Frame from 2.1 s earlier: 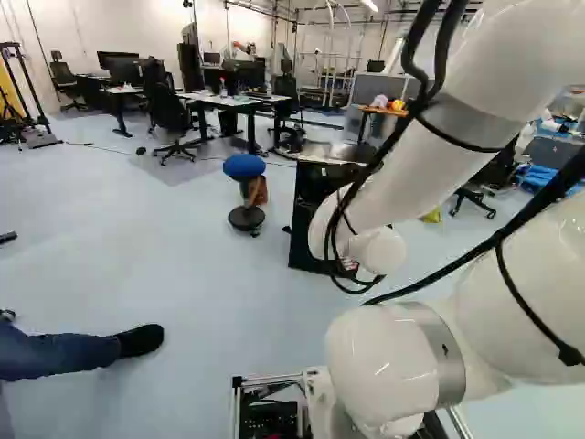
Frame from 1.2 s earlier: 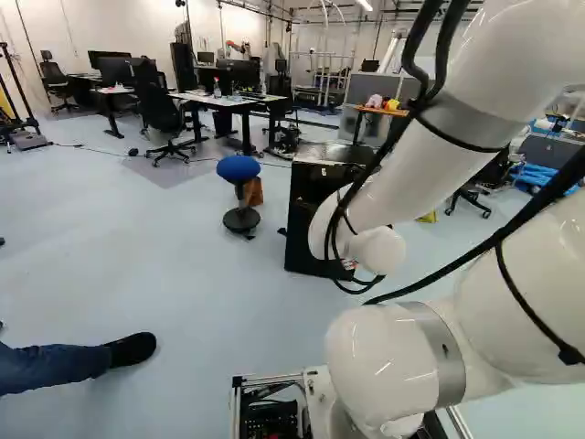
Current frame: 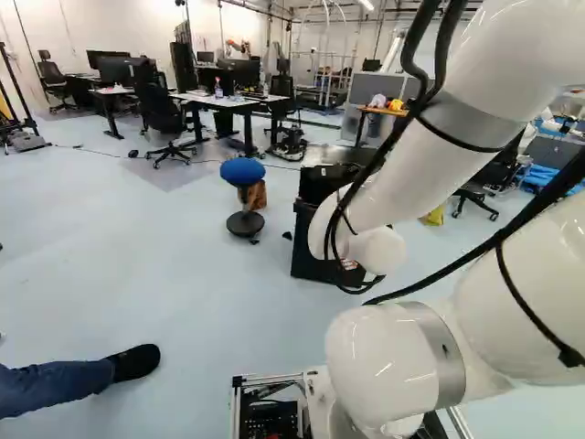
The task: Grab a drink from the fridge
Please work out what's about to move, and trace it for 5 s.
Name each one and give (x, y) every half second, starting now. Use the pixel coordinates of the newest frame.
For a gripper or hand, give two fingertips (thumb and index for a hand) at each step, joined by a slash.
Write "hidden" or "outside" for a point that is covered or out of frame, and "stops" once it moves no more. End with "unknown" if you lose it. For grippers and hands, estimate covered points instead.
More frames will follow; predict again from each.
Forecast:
black mini fridge door: (336, 227) (326, 226) (315, 226) (314, 229) (320, 232) (327, 236) (331, 238) stops
robot's right gripper: (300, 198)/(339, 198) (300, 198)/(339, 198) (300, 198)/(339, 198) (300, 198)/(339, 198) (300, 198)/(339, 198) (300, 198)/(339, 198) (300, 198)/(339, 198) (298, 197)/(337, 197) (295, 195)/(333, 197) (291, 196)/(329, 200) (288, 194)/(324, 199)

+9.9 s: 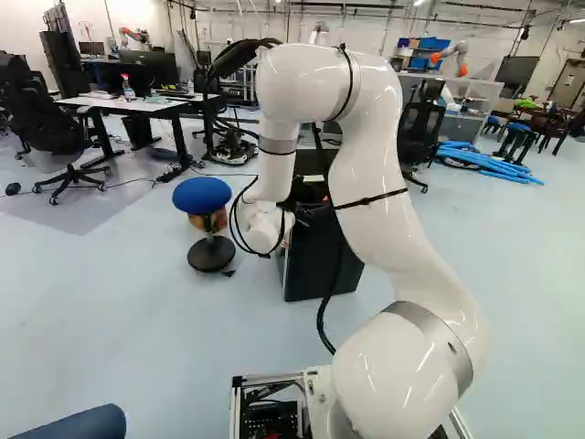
black mini fridge door: (332, 238) (332, 238) (333, 241) (335, 246) (337, 249) (338, 251) (339, 253) (343, 258) (348, 262) (355, 267) (362, 272)
robot's right gripper: (295, 187)/(325, 198) (295, 187)/(326, 199) (299, 189)/(329, 201) (302, 190)/(332, 204) (306, 194)/(336, 209) (312, 199)/(342, 214) (320, 203)/(351, 219) (328, 207)/(361, 225) (340, 213)/(373, 233) (354, 217)/(386, 241) (369, 222)/(398, 251)

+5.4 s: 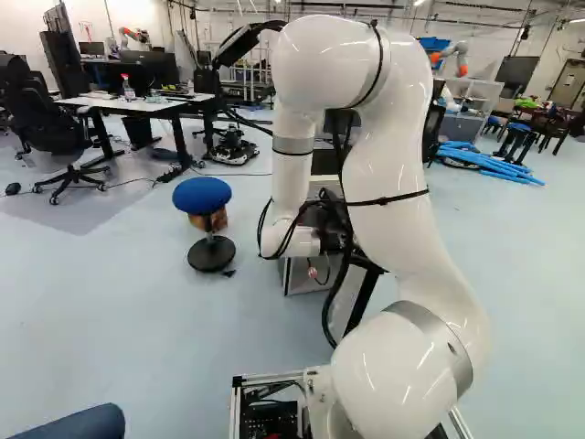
black mini fridge door: (367, 275) (374, 278) (381, 279) (391, 279) (404, 275) (414, 271) (419, 266) (422, 262) stops
robot's right gripper: (381, 227)/(406, 260) (393, 235)/(409, 272) (400, 234)/(404, 271) (411, 234)/(403, 267) (424, 228)/(409, 259) (437, 224)/(417, 252) (448, 221)/(426, 247) (455, 219)/(432, 244) (453, 217)/(435, 244) (448, 210)/(442, 242) (434, 201)/(442, 234)

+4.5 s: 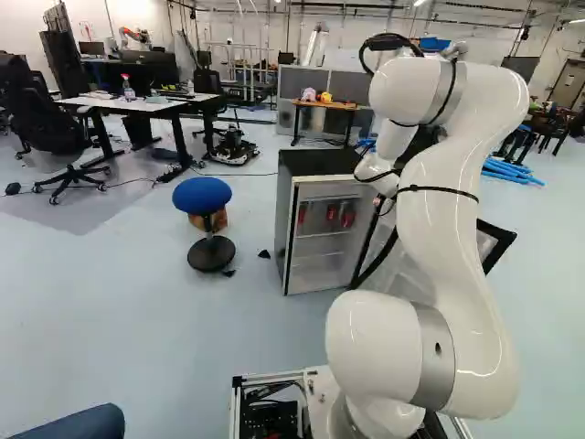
robot's right gripper: (448, 210)/(442, 242) (434, 201)/(442, 234) (416, 194)/(434, 225) (394, 190)/(421, 216) (373, 190)/(403, 211) (354, 195)/(384, 209) (336, 202)/(366, 211) (319, 214)/(349, 217) (316, 221)/(345, 223) stops

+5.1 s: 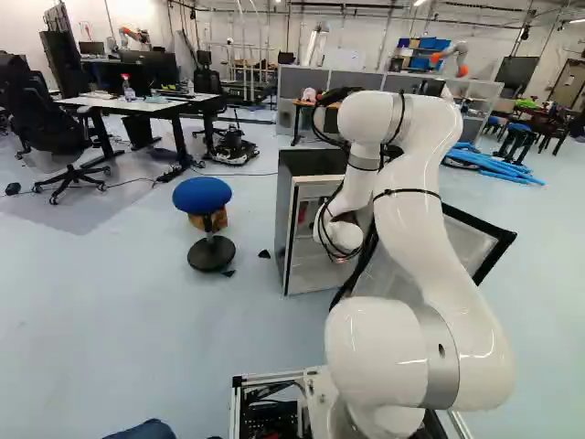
human hand: outside outside outside (93, 437)/(119, 435) (75, 437)/(107, 426) (78, 437)/(110, 432) (85, 437)/(113, 430) (86, 437)/(113, 429) (87, 437)/(112, 429) stops
robot's right gripper: (314, 224)/(342, 227) (316, 224)/(343, 227) (319, 224)/(346, 227) (324, 223)/(350, 227) (326, 224)/(353, 229) (325, 227)/(351, 232) (327, 224)/(352, 229) (330, 221)/(355, 227) (331, 220)/(356, 225) (329, 218)/(353, 223) (328, 217)/(352, 222)

